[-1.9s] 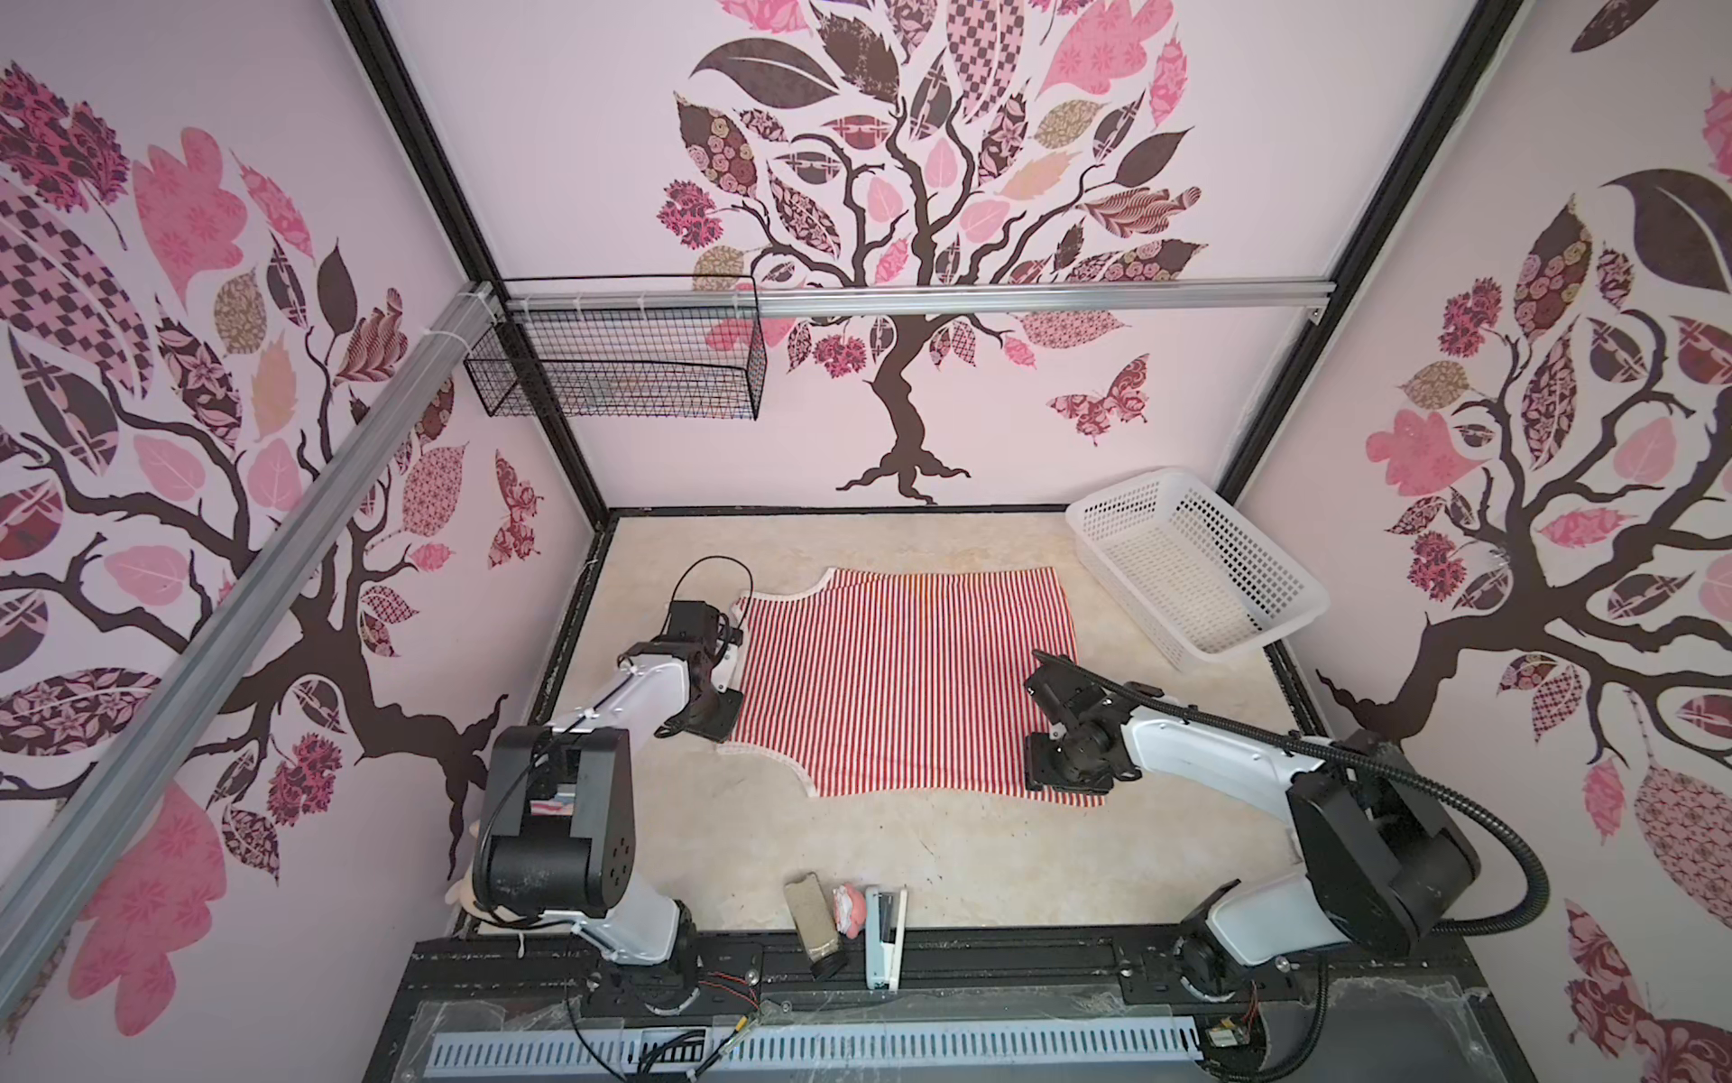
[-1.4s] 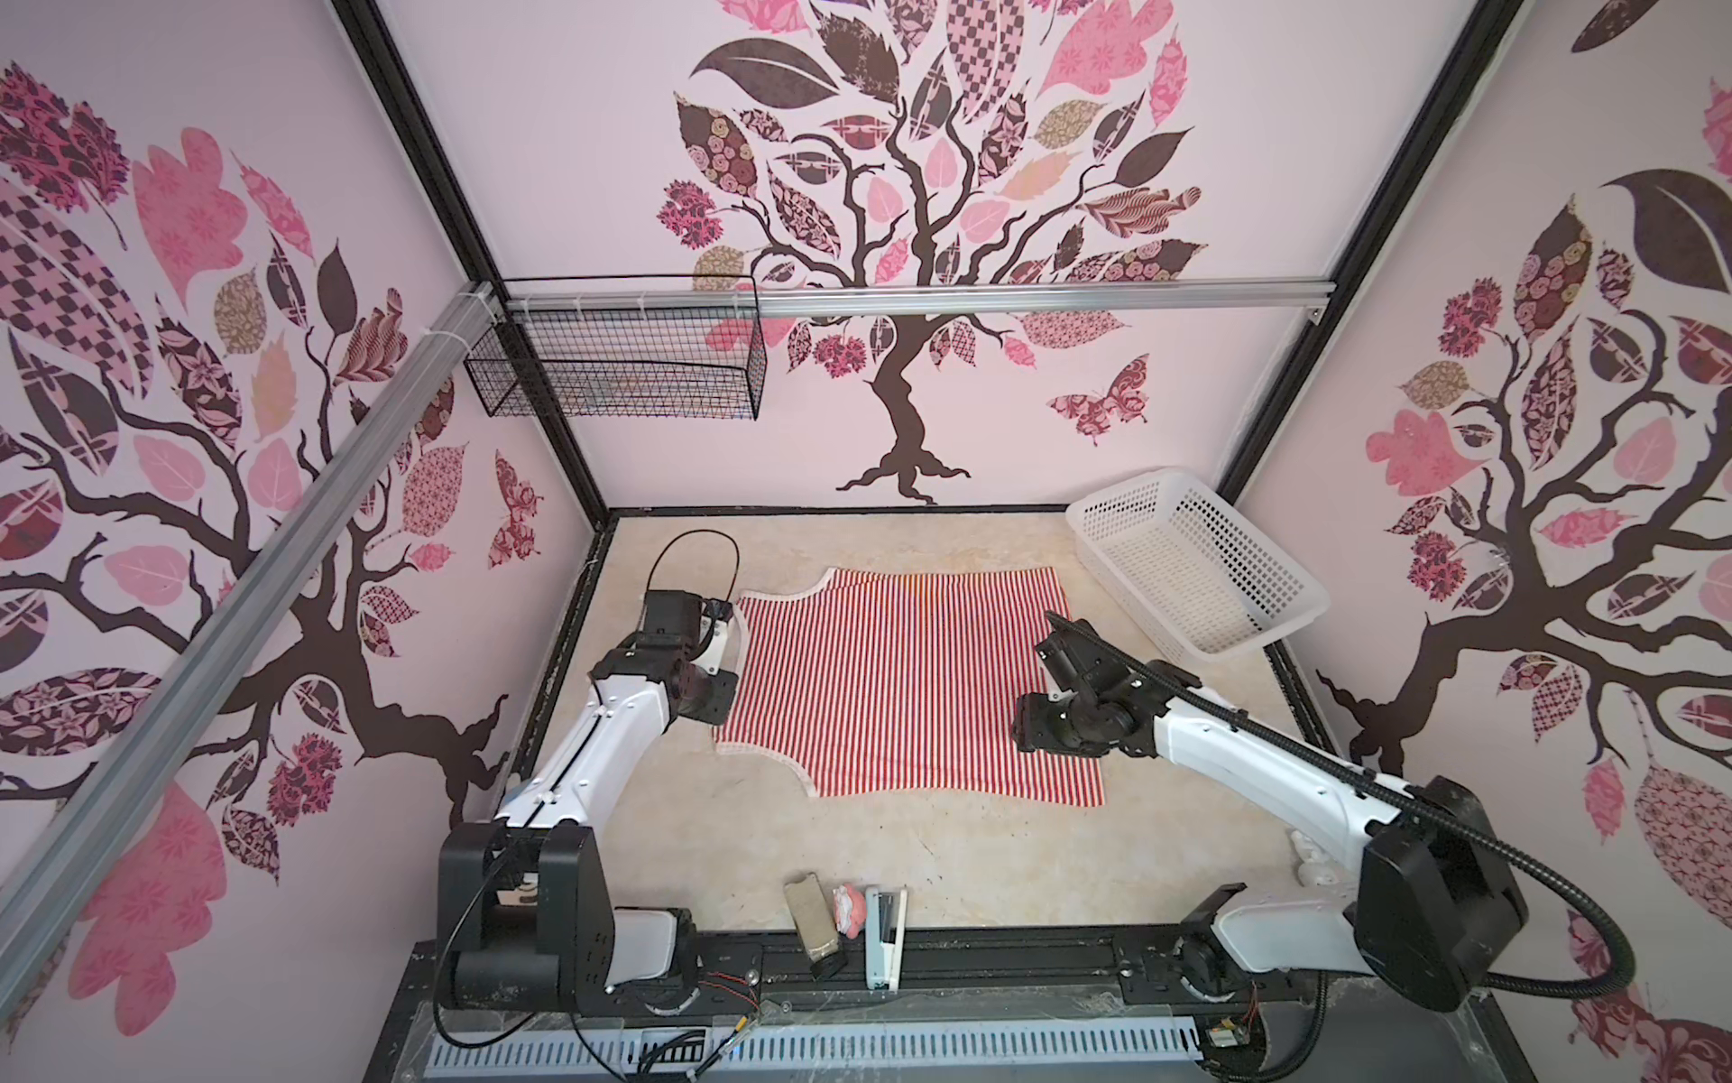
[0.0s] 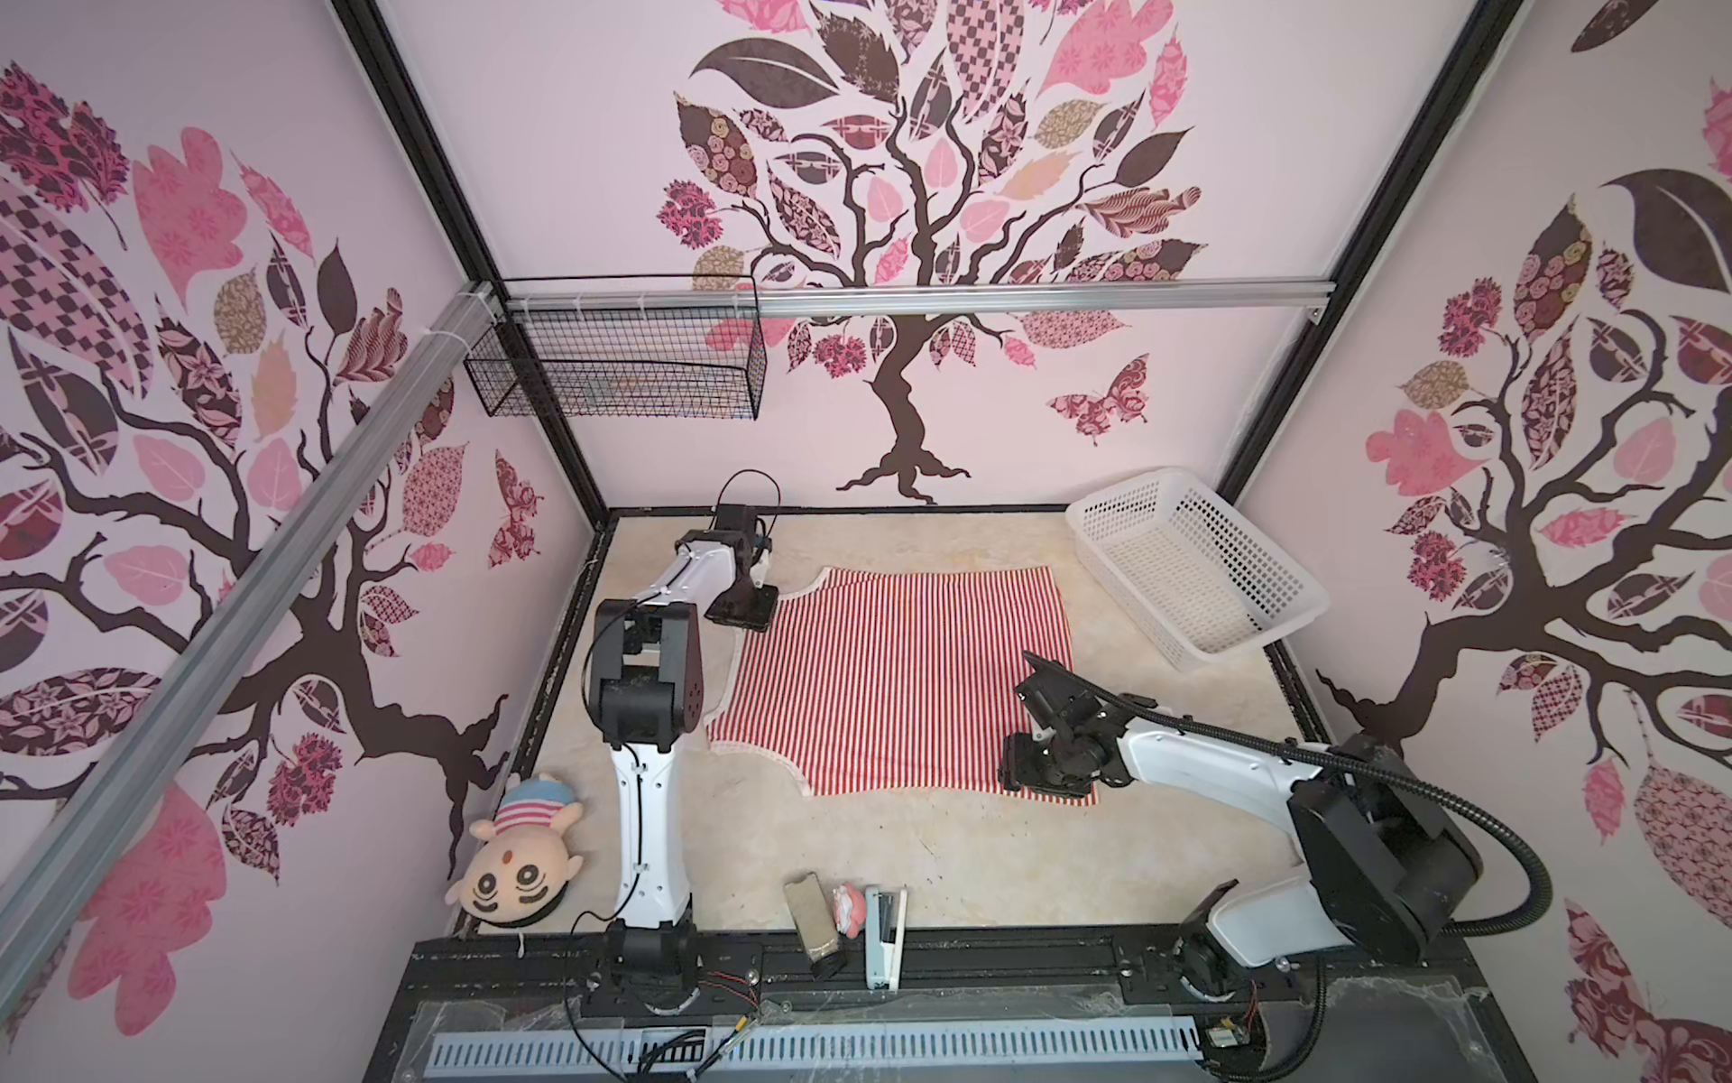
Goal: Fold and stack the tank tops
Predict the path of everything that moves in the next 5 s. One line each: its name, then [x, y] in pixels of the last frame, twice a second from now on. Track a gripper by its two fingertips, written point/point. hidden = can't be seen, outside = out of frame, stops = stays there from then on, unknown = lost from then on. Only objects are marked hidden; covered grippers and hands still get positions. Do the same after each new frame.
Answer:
left gripper: [755, 628]/[768, 617] [734, 632]/[747, 621] [737, 703]/[752, 690] [755, 802]/[773, 787] [758, 823]/[777, 804] [758, 825]/[777, 806] [760, 833]/[780, 814] [765, 835]/[786, 818] stops
right gripper: [1007, 788]/[1004, 755] [987, 772]/[983, 740] [1018, 780]/[1015, 747] [1059, 801]/[1059, 770] [1061, 801]/[1061, 780] stops

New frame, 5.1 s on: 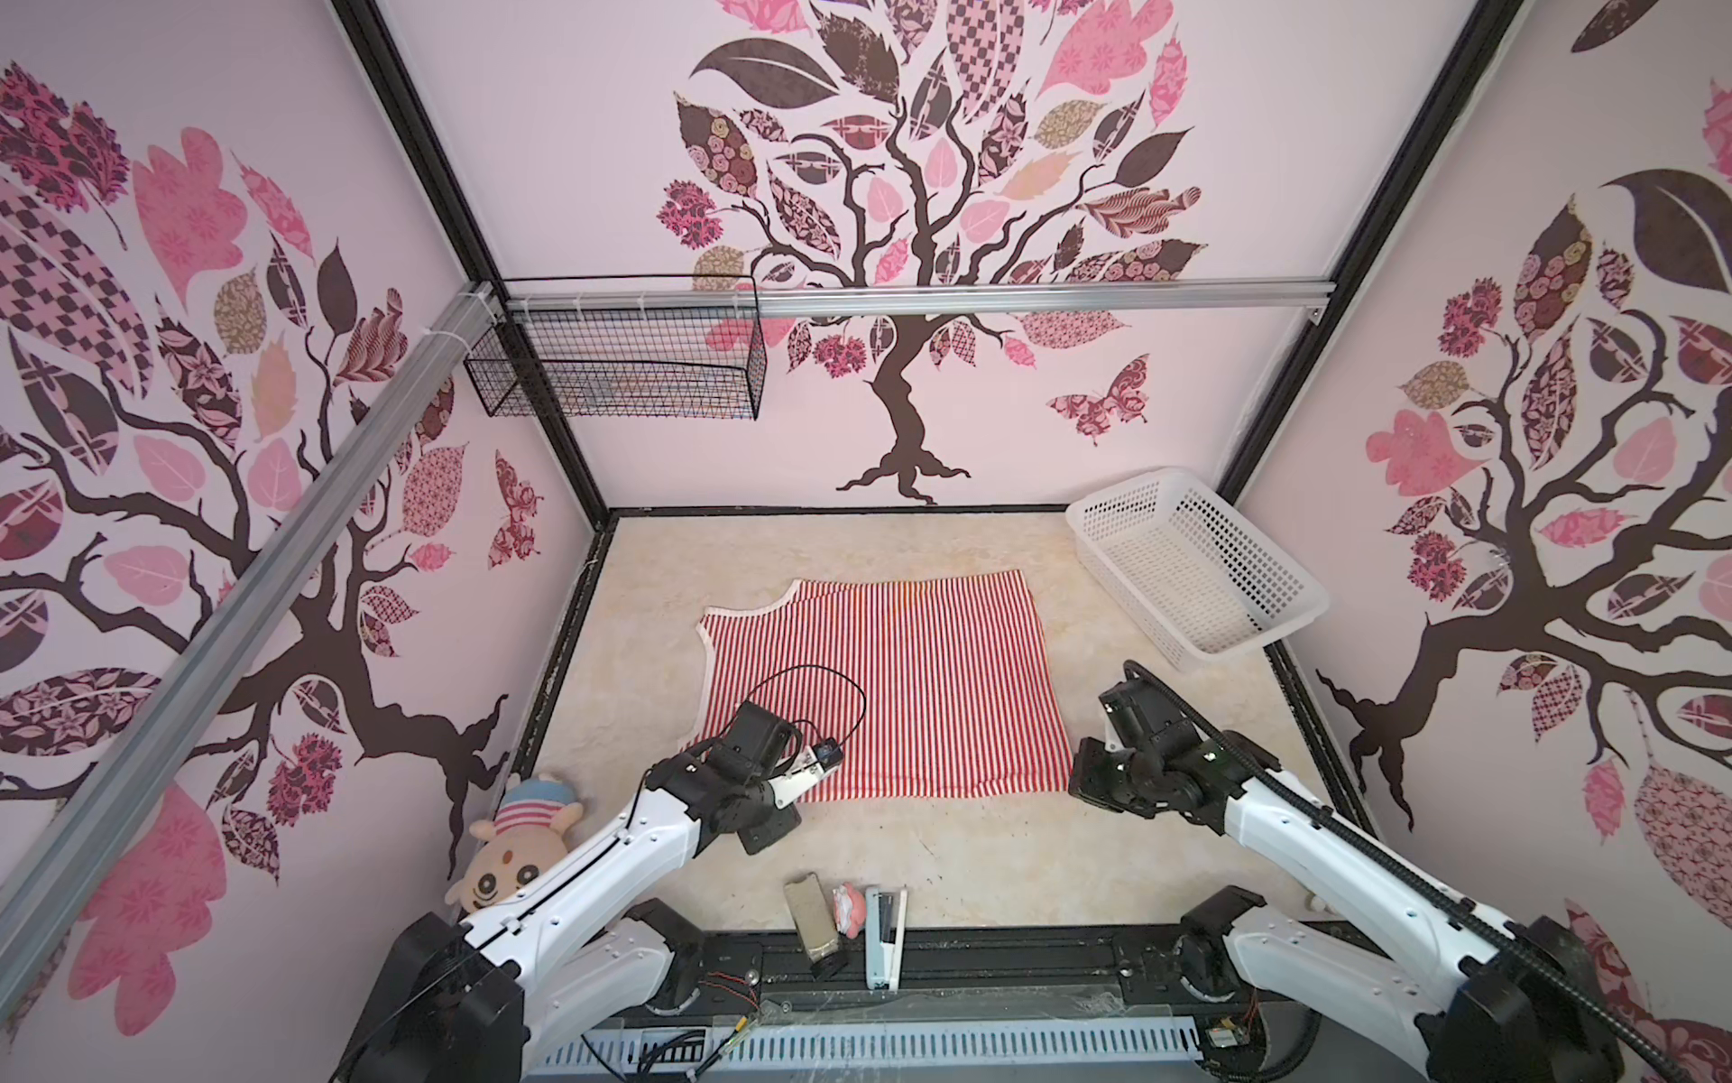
left gripper: [766, 845]/[782, 831] [768, 831]/[785, 818] [771, 780]/[785, 769] [782, 734]/[796, 723] [779, 726]/[793, 715] [777, 726]/[793, 715] [758, 701]/[777, 688] [685, 755]/[704, 739] [691, 762]/[709, 746] [693, 755]/[709, 740] [693, 734]/[707, 722]
right gripper: [1069, 793]/[1069, 782] [1066, 766]/[1066, 755] [1058, 728]/[1058, 717] [1055, 690]/[1055, 680] [1050, 674]/[1050, 663] [1047, 674]/[1047, 661] [1064, 693]/[1039, 671] [1077, 755]/[1050, 736] stops

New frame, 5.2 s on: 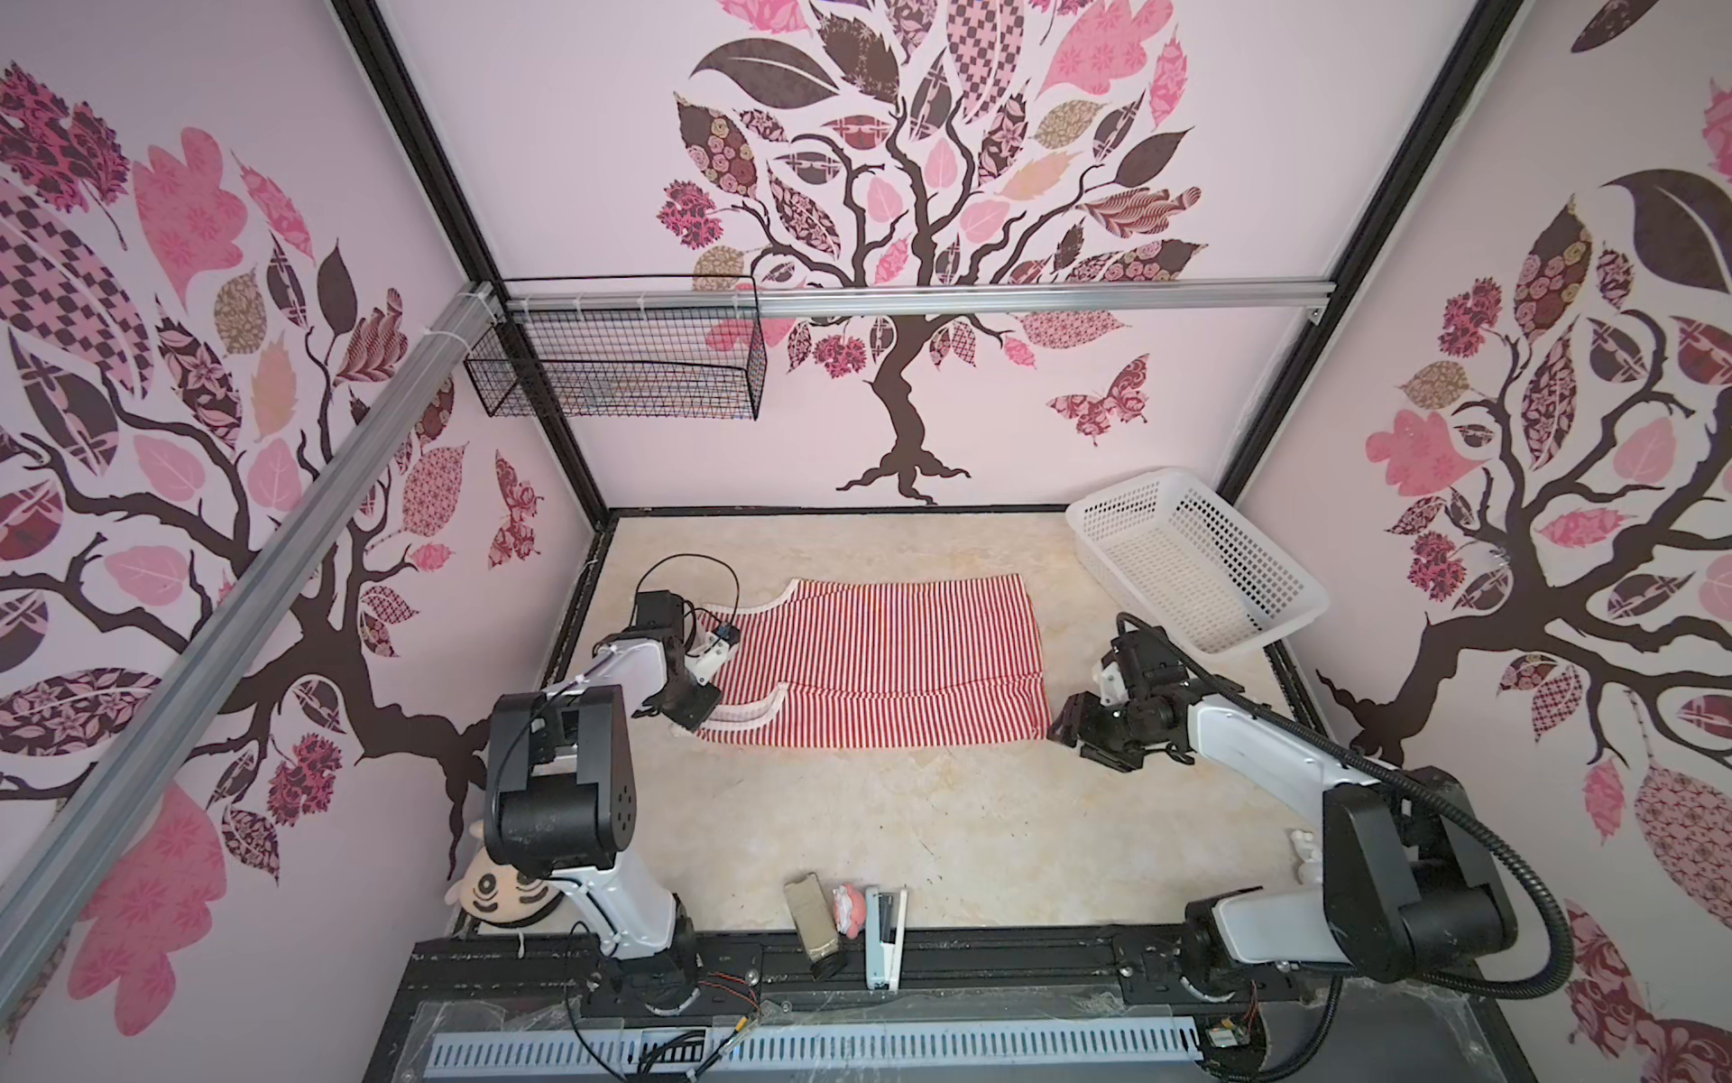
left gripper: [693, 726]/[706, 715] [679, 714]/[695, 701] [674, 715]/[693, 699] [686, 746]/[706, 730] [693, 747]/[711, 733] [688, 742]/[704, 728] [683, 749]/[700, 735] [681, 760]/[697, 746] [678, 771]/[695, 757] [683, 766]/[703, 752] [696, 758]/[716, 742]

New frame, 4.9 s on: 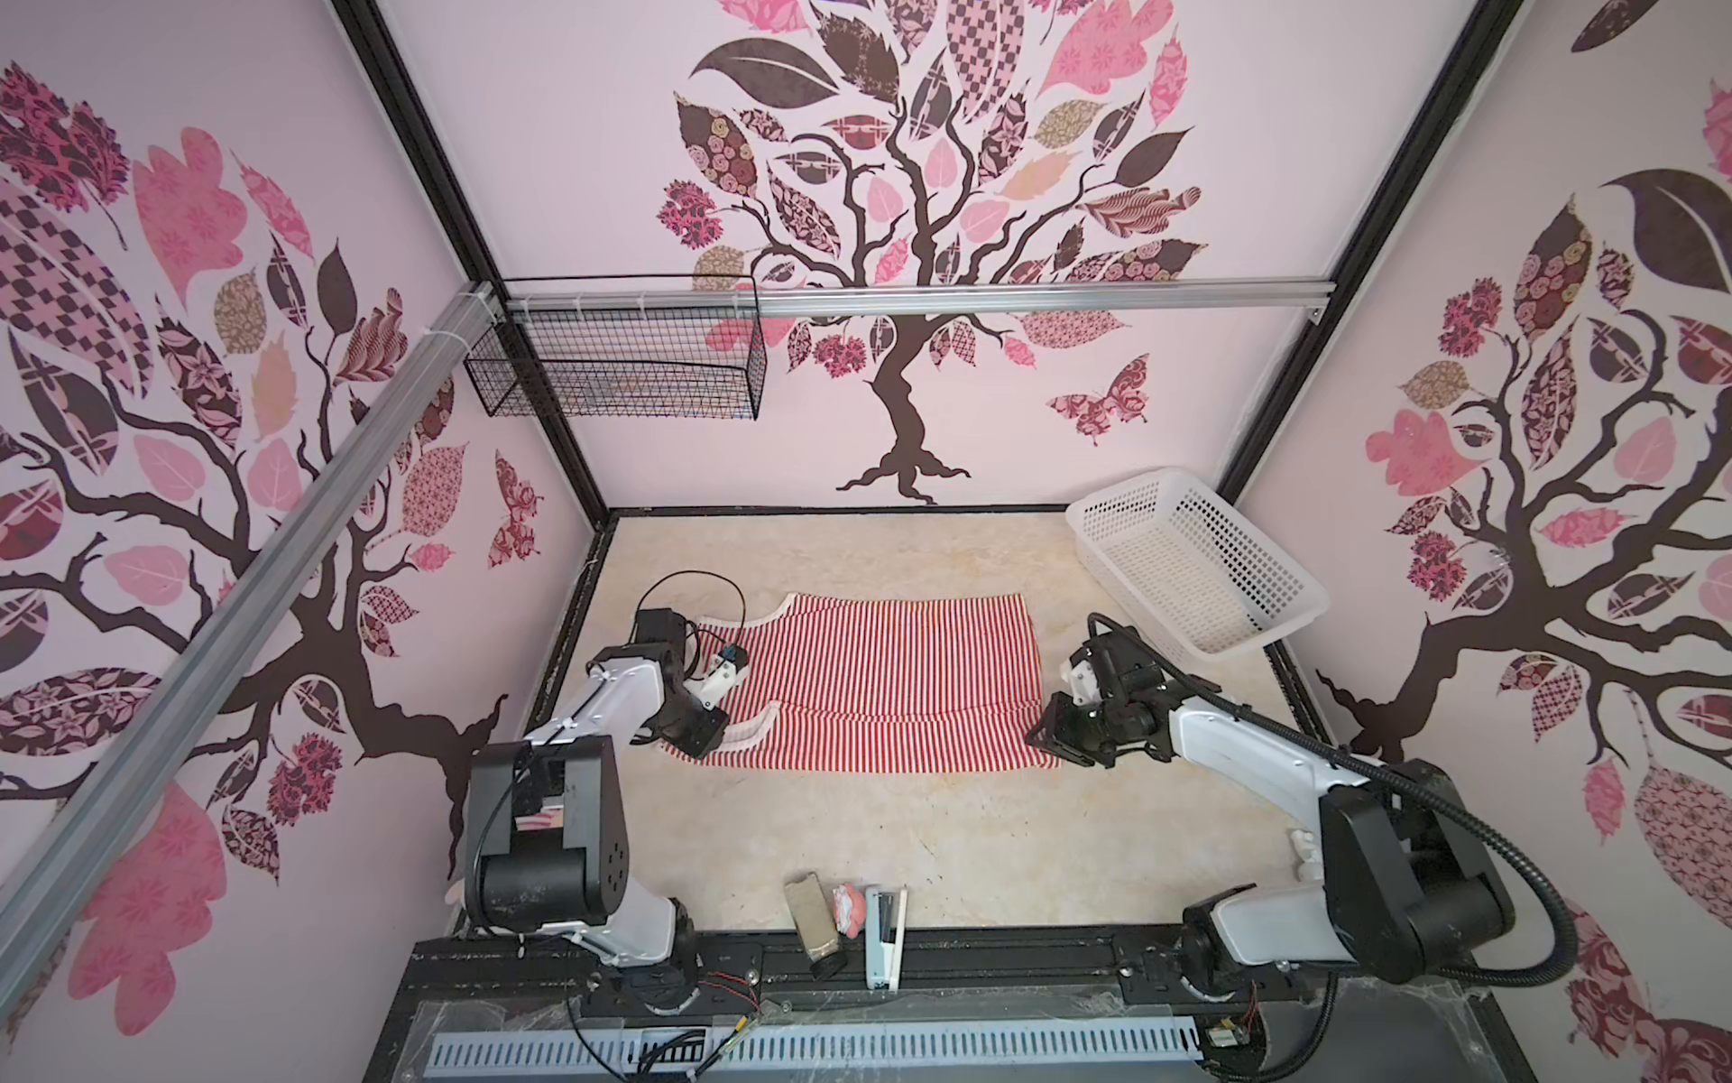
left gripper: [696, 755]/[717, 739] [696, 767]/[712, 753] [693, 797]/[709, 784] [689, 757]/[708, 741] [719, 651]/[738, 636] [762, 622]/[781, 612] [779, 621]/[800, 612] stops
right gripper: [1047, 755]/[1026, 739] [1038, 770]/[1019, 753] [1048, 793]/[1029, 779] [1060, 757]/[1028, 735] [1046, 671]/[1012, 649] [1041, 632]/[1012, 611] [1036, 616]/[1013, 601] [1036, 623]/[1015, 610] stops

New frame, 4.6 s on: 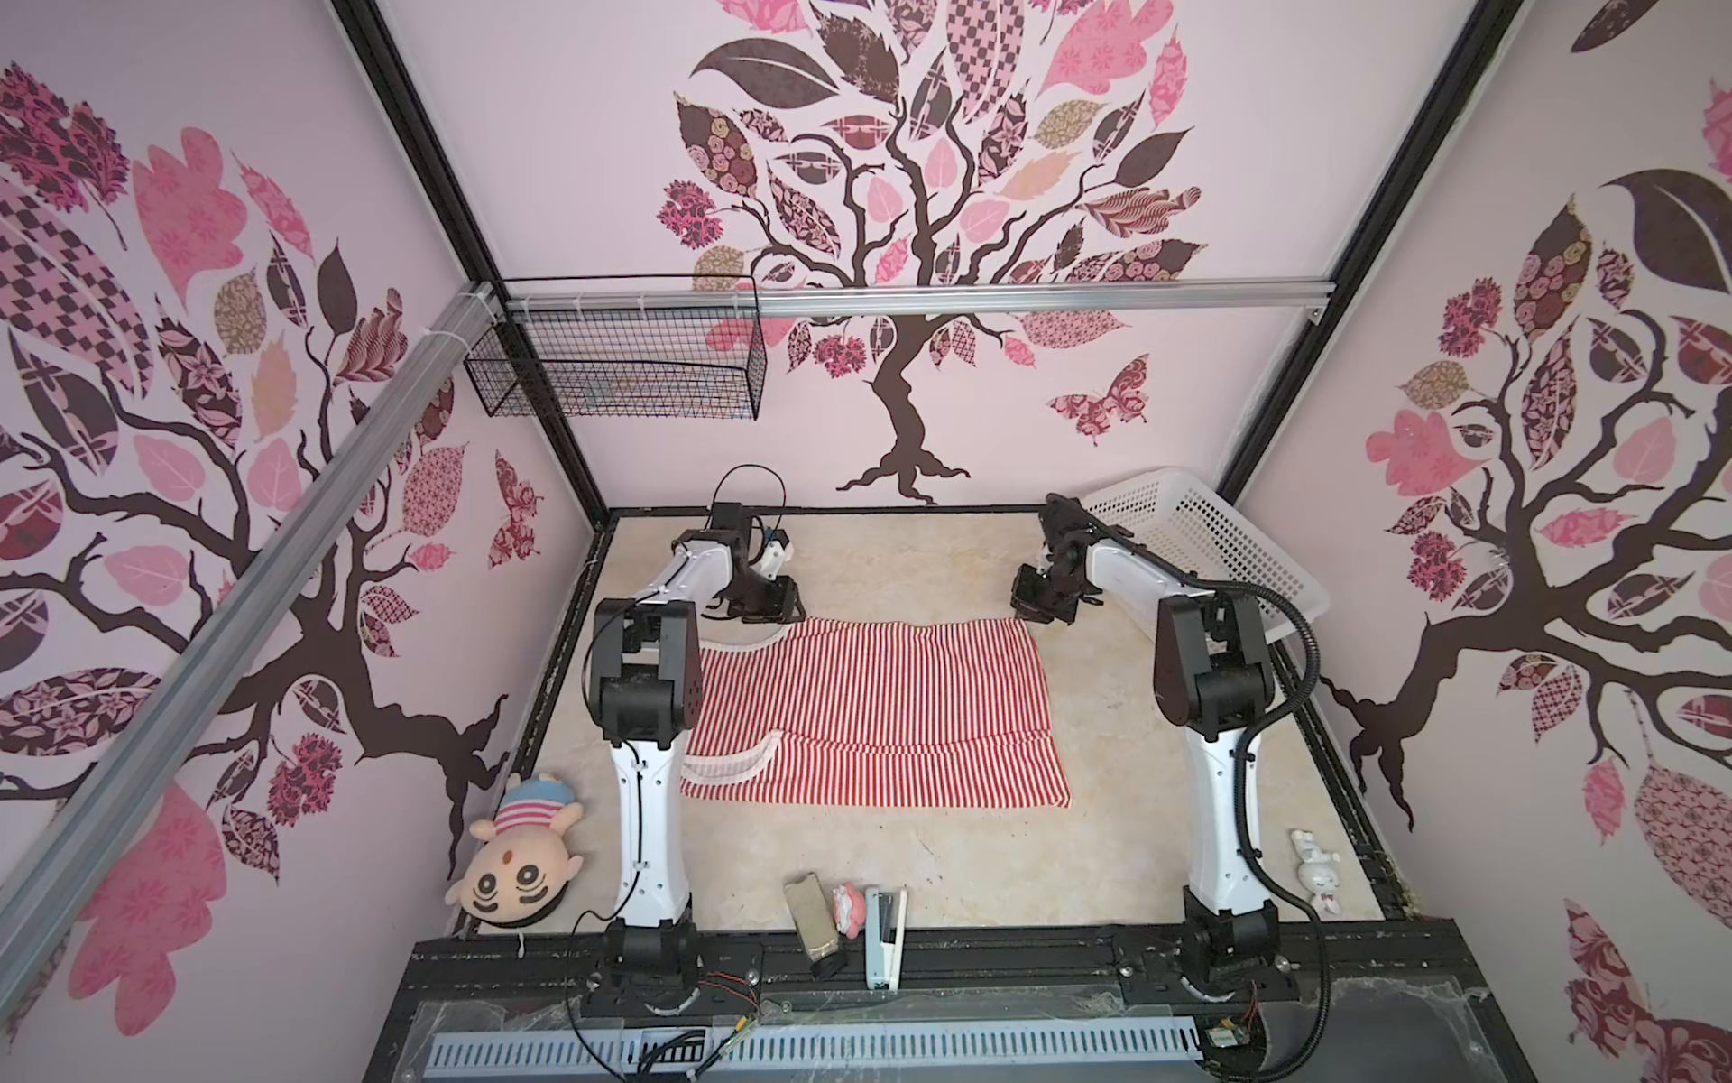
left gripper: [793, 623]/[804, 617] [791, 623]/[800, 617] [788, 625]/[796, 620] [781, 631]/[791, 626] [775, 638]/[786, 632] [773, 657]/[784, 652] [772, 680]/[782, 675] [771, 707]/[781, 702] [771, 719]/[782, 713] [771, 728]/[782, 722] [768, 735]/[780, 728]
right gripper: [1023, 620]/[1015, 612] [1023, 622]/[1015, 614] [1026, 626]/[1018, 618] [1033, 634]/[1025, 626] [1040, 643]/[1032, 635] [1046, 662]/[1038, 654] [1052, 683]/[1043, 675] [1057, 703]/[1049, 697] [1060, 722]/[1052, 716] [1059, 730]/[1051, 723] [1058, 737]/[1045, 726]

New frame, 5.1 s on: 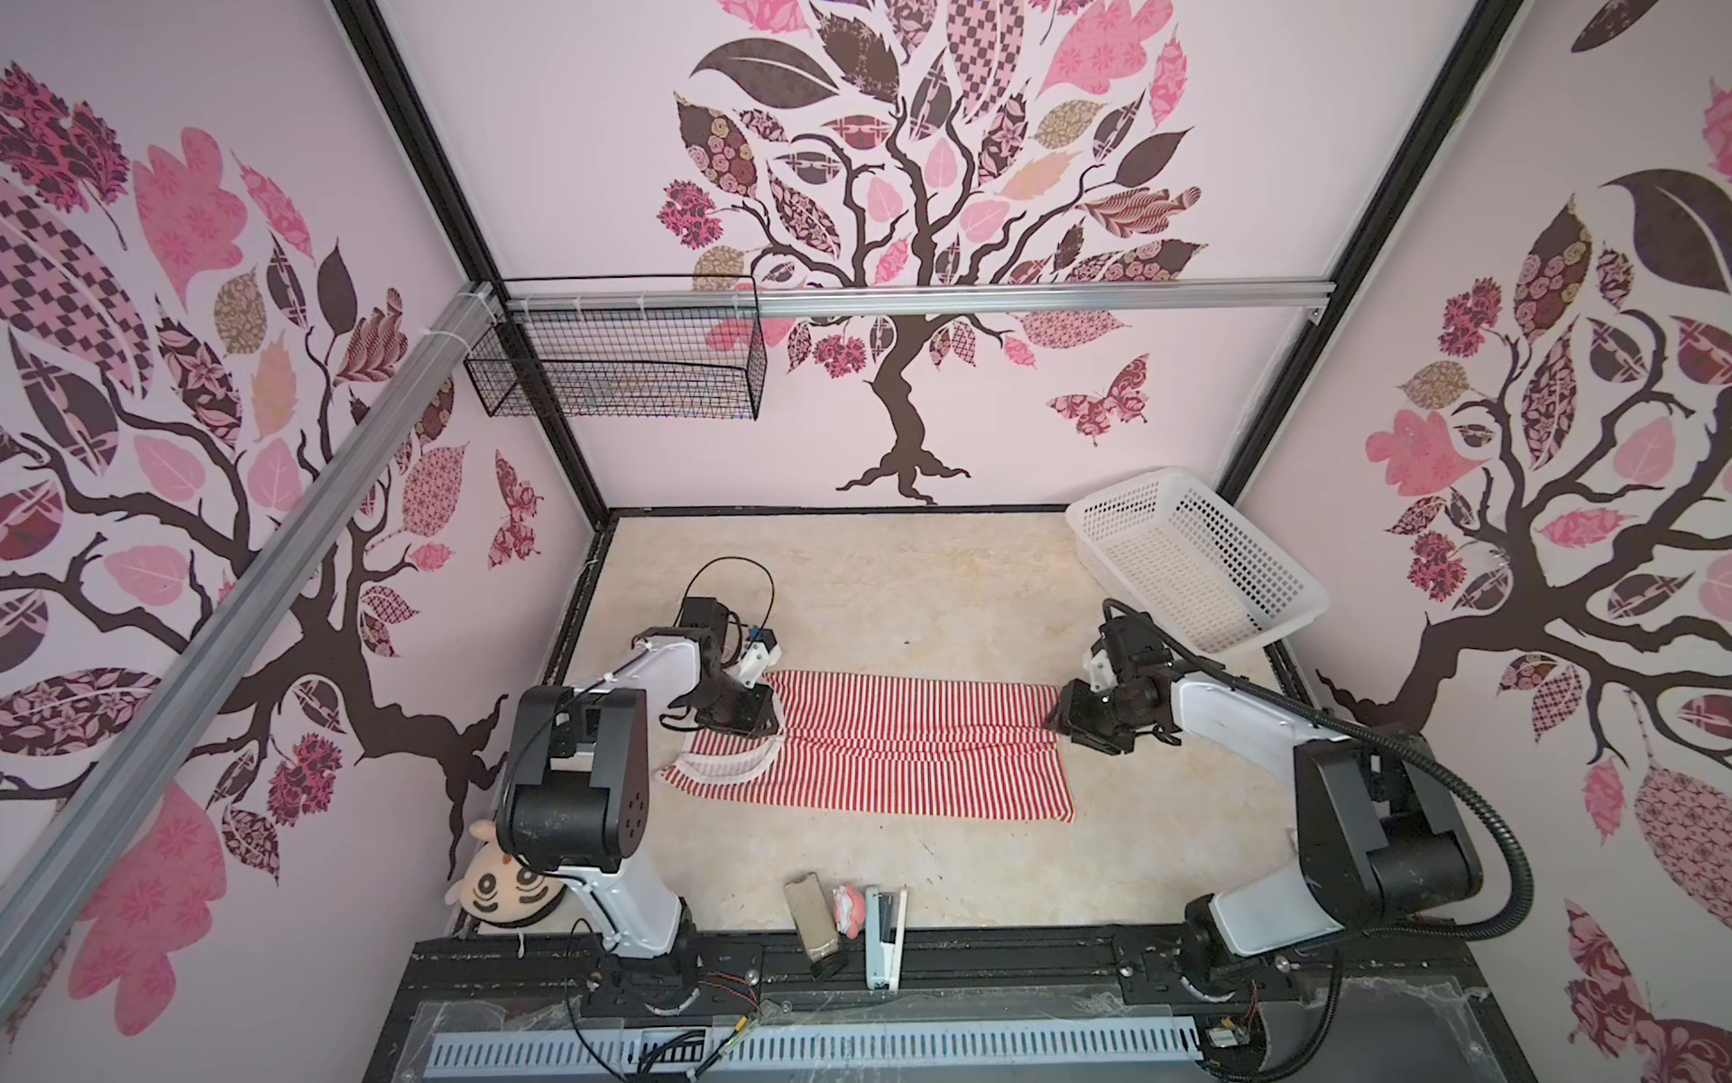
left gripper: [766, 736]/[779, 728] [764, 712]/[781, 704] [754, 689]/[773, 680] [719, 678]/[735, 664] [715, 676]/[729, 662] [709, 692]/[721, 678] [702, 709]/[713, 695] [696, 717]/[707, 704] [690, 726]/[701, 712] [741, 706]/[757, 690] [761, 707]/[779, 691]

